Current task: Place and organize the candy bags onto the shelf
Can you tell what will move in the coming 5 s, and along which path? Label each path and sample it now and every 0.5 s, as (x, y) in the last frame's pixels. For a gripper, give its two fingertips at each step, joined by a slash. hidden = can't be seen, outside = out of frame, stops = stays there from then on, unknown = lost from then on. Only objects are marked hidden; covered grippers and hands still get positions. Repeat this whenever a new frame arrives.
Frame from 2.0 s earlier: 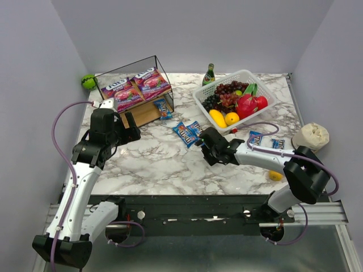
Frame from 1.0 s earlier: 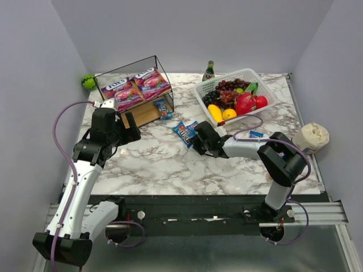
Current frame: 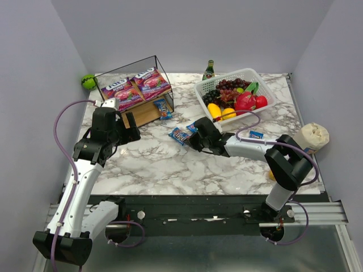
blue M&M's candy bag: (181, 137) (164, 122) (164, 122) (169, 117) (165, 115) (161, 129) (168, 129) (175, 117) (174, 119) (164, 117) (155, 111)
robot's left gripper: (119, 136)/(139, 132) (116, 132)/(136, 127) (115, 132)/(135, 126) (116, 132)/(136, 127) (116, 132)/(136, 127) (117, 133)/(136, 127) (117, 133)/(136, 128) (117, 133)/(136, 128) (117, 133)/(137, 128) (116, 133)/(136, 128) (114, 131)/(134, 126)
robot's right gripper: (185, 141)/(185, 141) (169, 128)/(169, 128) (171, 130)/(171, 130) (176, 123)/(176, 123) (171, 116)/(171, 116) (168, 135)/(168, 135) (176, 133)/(176, 133) (177, 117)/(177, 117) (177, 119)/(177, 119) (171, 123)/(171, 123) (156, 113)/(156, 113)

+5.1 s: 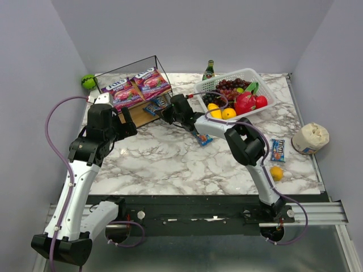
blue M&M's candy bag: (199, 133) (199, 133) (199, 133) (199, 133) (199, 133) (199, 133) (199, 133) (199, 133) (199, 133) (193, 136) (177, 149)
robot's left gripper: (114, 131)/(134, 125) (114, 130)/(134, 125) (113, 130)/(133, 124) (113, 130)/(133, 124) (113, 130)/(133, 124) (113, 130)/(133, 124) (113, 131)/(133, 126) (116, 132)/(136, 127) (116, 132)/(136, 127) (118, 132)/(138, 128) (132, 147)/(149, 143)
robot's right gripper: (156, 113)/(156, 113) (153, 109)/(153, 109) (154, 115)/(154, 115) (156, 117)/(156, 117) (155, 111)/(157, 121) (153, 117)/(159, 129) (178, 126)/(188, 135) (205, 145)/(212, 152) (205, 142)/(209, 147) (203, 145)/(203, 145) (188, 157)/(188, 157)

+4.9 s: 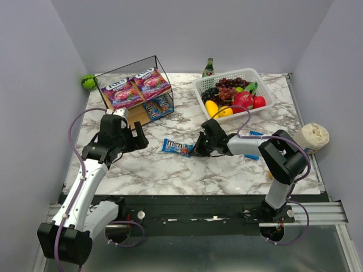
blue M&M's candy bag: (178, 148) (174, 155) (174, 155) (173, 155) (167, 148) (150, 131) (139, 117) (138, 112) (141, 113) stops
robot's left gripper: (130, 145)/(147, 141) (142, 153)/(158, 149) (156, 156)/(164, 154) (158, 159)/(161, 158) (150, 146)/(153, 145) (125, 124)/(138, 120) (116, 123)/(131, 119) (112, 124)/(128, 119) stops
robot's right gripper: (189, 154)/(189, 154) (186, 157)/(192, 159) (185, 155)/(190, 157) (183, 158)/(184, 158) (180, 155)/(180, 155) (153, 128)/(153, 128) (143, 116)/(143, 116) (143, 117)/(143, 117) (147, 122)/(147, 122) (146, 120)/(147, 123) (146, 120)/(149, 129)

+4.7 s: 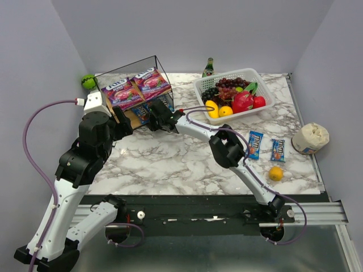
blue M&M's candy bag: (254, 145) hidden hidden (254, 145) (254, 145) (246, 146) (227, 148) (201, 149) (178, 149) stops
robot's left gripper: (111, 124)/(129, 119) (109, 124)/(128, 119) (109, 126)/(131, 121) (113, 128)/(135, 124) (115, 128)/(137, 125) (117, 128)/(138, 125) (122, 131)/(143, 129) (126, 135)/(147, 133) stops
robot's right gripper: (145, 118)/(147, 125) (148, 121)/(152, 131) (163, 126)/(170, 137) (224, 131)/(232, 142) (259, 144)/(266, 154) (255, 145)/(260, 150) (239, 146)/(242, 148) (192, 152)/(194, 152) (177, 142)/(190, 145) (178, 148)/(187, 158) (177, 150)/(184, 160)

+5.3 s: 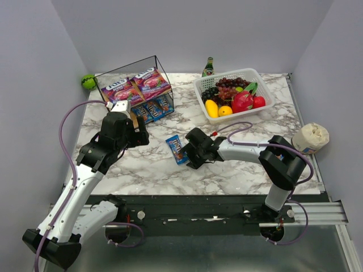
blue M&M's candy bag: (177, 150) (177, 150) (174, 147) (169, 143) (146, 126) (138, 118) (134, 118) (132, 119) stops
robot's left gripper: (127, 136)/(147, 134) (127, 136)/(147, 134) (126, 136)/(146, 133) (123, 132)/(144, 130) (118, 124)/(139, 121) (117, 125)/(139, 122) stops
robot's right gripper: (180, 154)/(187, 164) (181, 156)/(186, 162) (181, 154)/(182, 157) (177, 150)/(177, 150) (152, 132)/(152, 132) (137, 121)/(137, 121) (135, 122)/(135, 122) (137, 124)/(137, 124) (134, 119)/(136, 125) (139, 124)/(144, 133) (167, 122)/(174, 131)

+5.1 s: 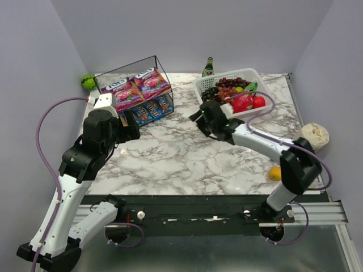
blue M&M's candy bag: hidden (278, 150) (278, 150) (274, 149) (265, 146) (234, 148) (232, 150) (229, 149) (214, 147) stops
robot's left gripper: (116, 128)/(138, 125) (120, 129)/(141, 126) (120, 129)/(141, 126) (120, 129)/(141, 126) (119, 129)/(140, 126) (120, 130)/(141, 127) (125, 134)/(146, 131) (129, 136)/(148, 134) (132, 140)/(151, 138) stops
robot's right gripper: (192, 117)/(200, 126) (267, 129)/(274, 140) (278, 143)/(286, 154) (269, 145)/(278, 155) (262, 143)/(267, 150) (228, 149)/(234, 155) (233, 145)/(237, 147) (227, 145)/(229, 146) (183, 147)/(185, 148) (215, 144)/(225, 147) (224, 148)/(226, 149)

